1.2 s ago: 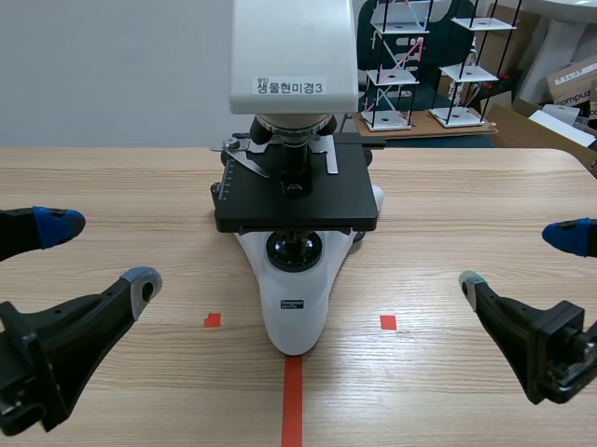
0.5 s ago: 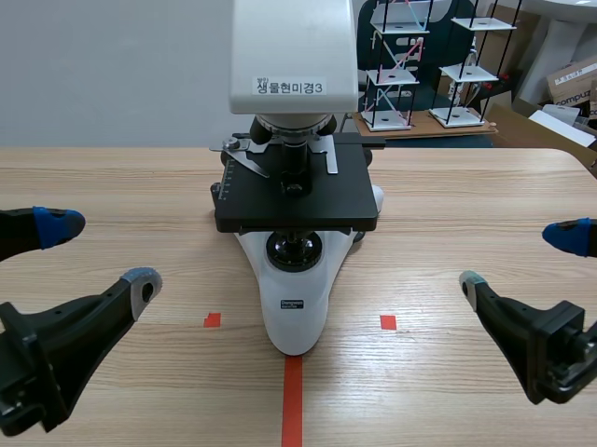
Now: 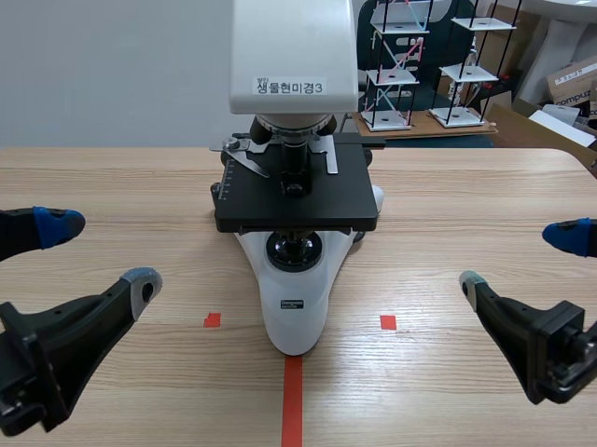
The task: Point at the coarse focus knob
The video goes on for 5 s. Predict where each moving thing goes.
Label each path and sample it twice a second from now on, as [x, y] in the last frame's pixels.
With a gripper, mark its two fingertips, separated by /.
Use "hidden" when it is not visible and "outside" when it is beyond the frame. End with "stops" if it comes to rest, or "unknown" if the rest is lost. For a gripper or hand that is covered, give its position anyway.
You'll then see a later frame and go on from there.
right gripper: [545, 233]/[464, 277] [531, 210]/[483, 237] [518, 188]/[503, 196] [485, 103]/[477, 107] [448, 3]/[441, 5] [430, 36]/[424, 39] [399, 68]/[393, 71] [397, 80]/[391, 83] stops

